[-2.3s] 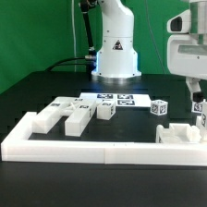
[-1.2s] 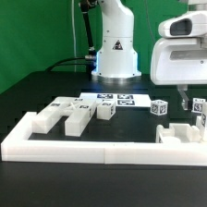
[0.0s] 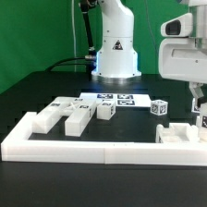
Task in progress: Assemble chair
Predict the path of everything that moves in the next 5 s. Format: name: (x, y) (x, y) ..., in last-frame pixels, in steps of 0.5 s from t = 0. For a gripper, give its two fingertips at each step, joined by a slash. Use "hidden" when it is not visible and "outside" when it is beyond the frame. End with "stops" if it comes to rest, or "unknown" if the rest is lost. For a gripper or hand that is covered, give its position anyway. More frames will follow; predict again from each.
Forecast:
gripper: (204, 107)/outside outside outside (199, 106)/outside (194, 109)/outside (193, 111)/outside (203, 111)/outside (203, 110)/outside (205, 110)/outside outside (201, 105)/outside

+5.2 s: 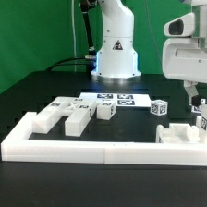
gripper: (199, 106)/outside (190, 109)/outside (190, 113)/outside (199, 113)/outside (199, 112)/outside (201, 111)/outside (205, 111)/outside (200, 108)/outside (195, 110)/outside (193, 113)/outside (194, 114)/outside

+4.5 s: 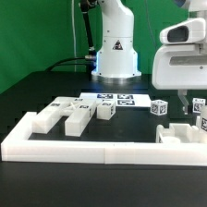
gripper: (193, 113)/outside (194, 114)/outside (201, 114)/outside (199, 112)/outside (204, 112)/outside (204, 110)/outside (200, 110)/outside (198, 113)/outside (195, 115)/outside (202, 114)/outside (199, 113)/outside

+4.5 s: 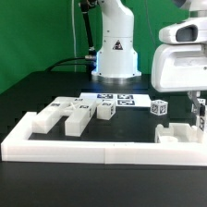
white chair leg: (205, 125) (203, 124) (201, 123) stops
gripper: (202, 114)/outside (199, 113)/outside (193, 113)/outside (176, 91)/outside (171, 90)/outside (133, 86)/(166, 87) (109, 91)/(140, 92) (96, 94)/(124, 96) (86, 96)/(113, 98) (90, 96)/(118, 98) (92, 95)/(119, 97)

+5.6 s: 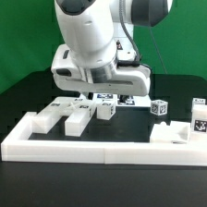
white chair leg: (107, 109) (107, 109) (107, 109) (107, 110) (108, 110) (108, 110) (113, 101) (120, 89) (126, 85) (131, 86) (138, 87)
white chair backrest: (66, 113) (66, 113) (66, 113) (65, 113) (64, 113) (62, 113) stops
gripper: (93, 98)/(120, 100) (95, 100)/(122, 102) (98, 104)/(125, 106) (98, 106)/(125, 108) (96, 107)/(122, 109) (97, 109)/(120, 111) (102, 109)/(114, 110) (108, 98)/(121, 99) (116, 86)/(129, 88) (124, 83)/(138, 84) (128, 83)/(143, 84)

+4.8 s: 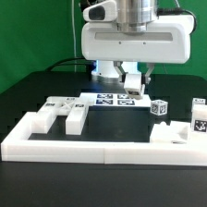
white chair leg: (134, 86) (144, 89) (148, 93) (150, 96) (152, 97) (154, 99) (160, 107) (164, 113) (163, 116) stops
gripper: (127, 81)/(141, 82) (137, 82)/(152, 83) (141, 82)/(157, 83) (145, 82)/(162, 83) (146, 83)/(162, 84) (146, 88)/(163, 89) (152, 98)/(169, 99) (155, 101)/(172, 102) (154, 103)/(171, 104) (156, 105)/(172, 107) (155, 106)/(175, 108)

